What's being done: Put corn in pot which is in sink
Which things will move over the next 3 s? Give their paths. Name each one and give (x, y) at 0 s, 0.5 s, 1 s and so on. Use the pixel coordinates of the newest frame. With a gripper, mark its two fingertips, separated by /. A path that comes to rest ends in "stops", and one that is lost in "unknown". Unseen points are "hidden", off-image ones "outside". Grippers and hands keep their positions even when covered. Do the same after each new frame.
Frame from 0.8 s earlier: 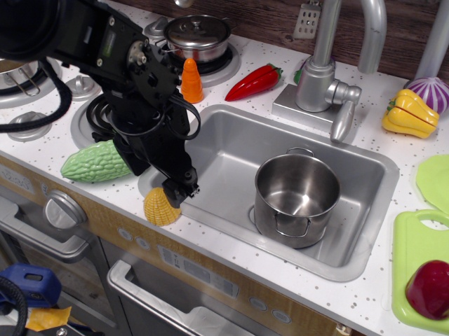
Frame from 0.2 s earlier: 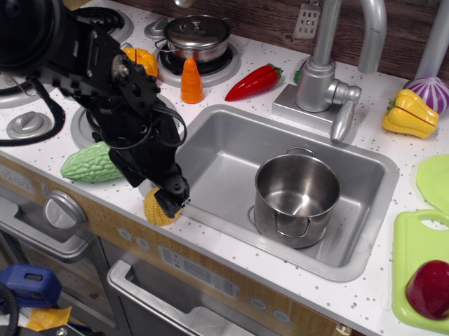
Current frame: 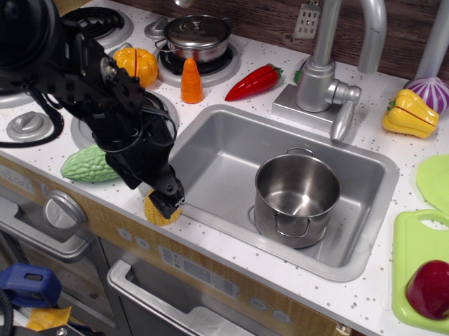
yellow toy corn: (162, 207) (155, 206) (169, 200) (211, 189) (266, 178) (285, 190) (297, 197)
black robot gripper: (167, 216)/(132, 187) (161, 218)/(132, 195) (175, 215)/(150, 195) (220, 204)/(193, 184) (275, 193)/(248, 172) (299, 196)/(267, 169) (314, 197)/(278, 167)

